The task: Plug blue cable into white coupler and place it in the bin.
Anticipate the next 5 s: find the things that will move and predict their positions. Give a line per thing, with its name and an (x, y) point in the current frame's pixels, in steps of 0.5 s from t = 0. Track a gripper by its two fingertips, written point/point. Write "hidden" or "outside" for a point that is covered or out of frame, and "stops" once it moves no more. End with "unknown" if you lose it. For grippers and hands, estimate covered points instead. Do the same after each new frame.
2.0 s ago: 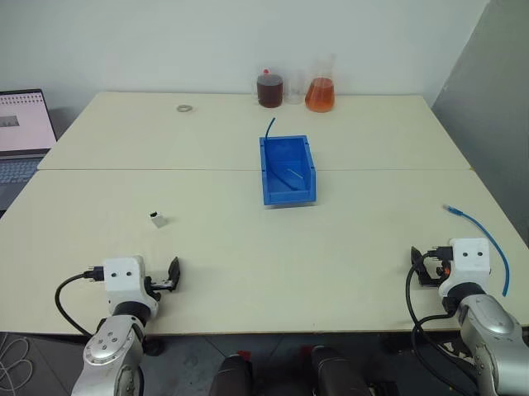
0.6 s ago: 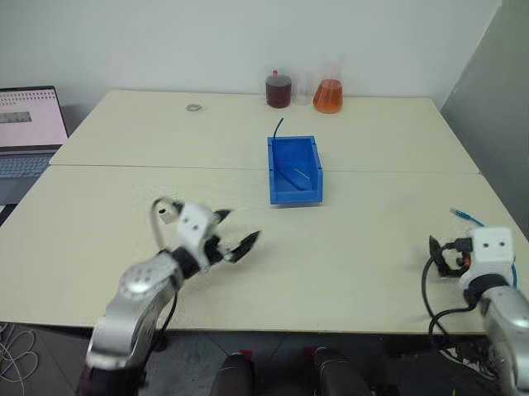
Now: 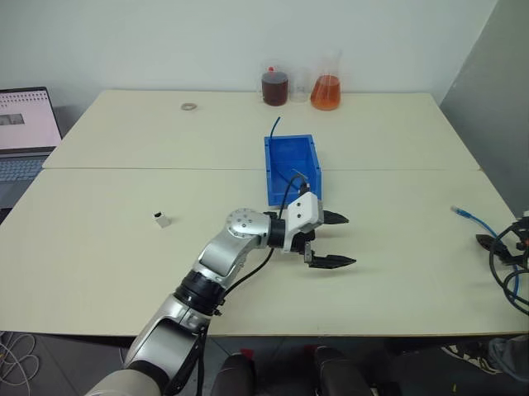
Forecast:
blue network cable: (494, 241) (494, 241) (494, 241) (492, 242) (401, 261) (290, 243) (276, 246) (276, 245) (277, 244) (278, 243) (284, 242)
white coupler: (161, 220) (161, 220) (161, 220) (161, 220) (153, 225) (161, 221) (149, 228) (149, 227) (150, 226) (153, 224) (158, 217)
left gripper: (349, 220)/(356, 261) (342, 231)/(350, 271) (344, 229)/(352, 268) (342, 229)/(350, 269) (255, 228)/(276, 258) (202, 272)/(235, 286) (193, 277)/(229, 283) (188, 263)/(222, 274) (182, 248)/(214, 265) (205, 237)/(225, 261) (220, 230)/(230, 254)
right gripper: (475, 235)/(514, 219) (478, 241)/(505, 239) (483, 243)/(500, 241) (491, 246)/(497, 245) (395, 257)/(399, 254) (290, 239)/(293, 235) (274, 245)/(277, 230) (282, 243)/(286, 221) (292, 241)/(296, 212) (304, 251)/(308, 217) (313, 253)/(318, 220)

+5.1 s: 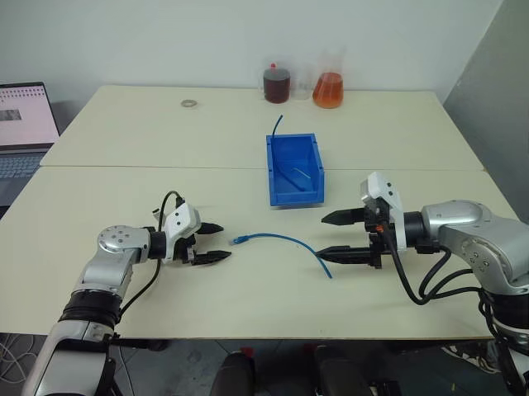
blue network cable: (286, 242) (304, 207) (326, 164) (349, 133) (371, 147) (373, 149) (370, 149) (366, 144) (357, 140) (357, 140) (366, 139)
left gripper: (224, 229)/(231, 252) (240, 211)/(246, 226) (257, 186)/(262, 196) (274, 170)/(279, 175) (295, 183)/(298, 187) (297, 185)/(301, 189) (294, 187)/(300, 193) (248, 203)/(267, 212) (153, 231)/(197, 230) (148, 225)/(190, 216) (150, 223)/(187, 210)
right gripper: (315, 253)/(321, 220) (312, 239)/(318, 210) (308, 219)/(314, 196) (305, 200)/(308, 184) (302, 186)/(301, 180) (298, 181)/(299, 178) (296, 178)/(298, 175) (294, 173)/(296, 170) (289, 172)/(291, 169) (290, 173)/(292, 170) (296, 173)/(297, 170)

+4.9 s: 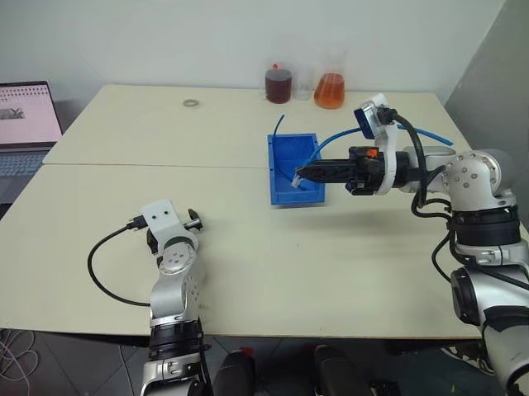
blue network cable: (365, 138) (368, 142) (370, 143) (374, 141) (371, 154) (352, 191) (338, 208) (329, 214) (325, 215) (321, 214) (317, 214)
white coupler: hidden hidden hidden (188, 218) (262, 254) (277, 261) (276, 259) stops
left gripper: (150, 223)/(189, 209) (151, 225)/(177, 214) (155, 220)/(170, 216) (181, 219)/(194, 223) (259, 251)/(263, 264) (274, 257)/(277, 270) (273, 256)/(277, 268) stops
right gripper: (295, 172)/(297, 169) (298, 176)/(300, 172) (300, 176)/(301, 172) (303, 174)/(304, 171) (299, 194)/(300, 189) (285, 235)/(286, 227) (276, 249)/(277, 241) (271, 252)/(273, 245) (270, 254)/(272, 247) stops

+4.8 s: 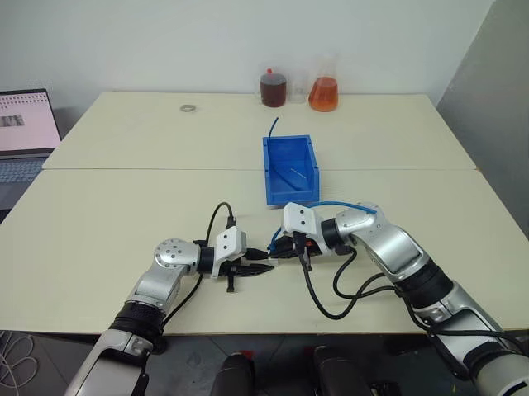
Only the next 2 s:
blue network cable: (318, 212) (316, 217) (338, 183) (316, 153) (286, 142)
white coupler: (273, 260) (271, 262) (286, 225) (288, 189) (280, 173)
left gripper: (270, 255)/(274, 267) (269, 257)/(273, 269) (250, 228)/(263, 256) (236, 191)/(261, 217) (231, 176)/(262, 196)
right gripper: (268, 255)/(269, 248) (267, 257)/(268, 251) (284, 216)/(286, 211) (287, 170)/(290, 167) (291, 148)/(306, 138)

